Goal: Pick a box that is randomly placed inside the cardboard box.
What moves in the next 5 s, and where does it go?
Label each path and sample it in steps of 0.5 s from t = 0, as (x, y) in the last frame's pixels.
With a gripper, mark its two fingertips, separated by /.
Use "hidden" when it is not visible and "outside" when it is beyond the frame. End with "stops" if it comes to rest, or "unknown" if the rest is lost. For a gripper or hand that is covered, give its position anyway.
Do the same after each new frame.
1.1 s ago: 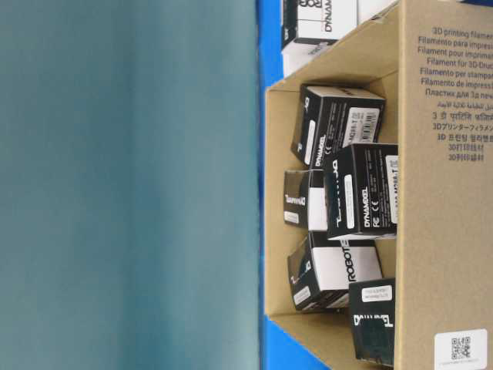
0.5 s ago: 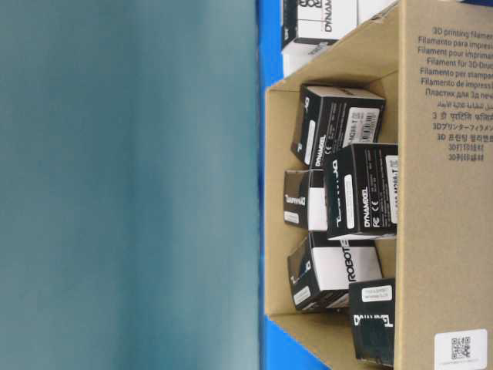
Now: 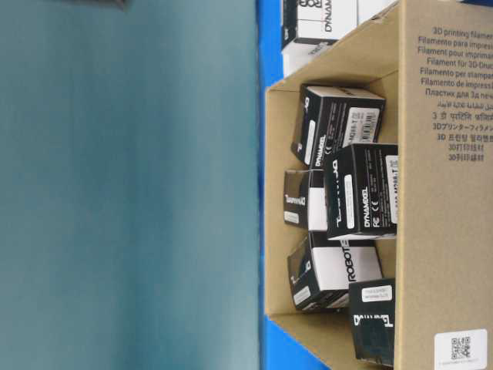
black and white Dynamixel box: (370, 191) (370, 191) (370, 191) (370, 191) (370, 191) (332, 171) (142, 67) (28, 5) hidden hidden hidden
black robot gripper: (126, 2)/(124, 6) (230, 135)/(228, 142) (260, 177)/(256, 185) (325, 184)/(310, 204) (394, 185)/(364, 207) (416, 182)/(382, 201) outside outside outside outside outside

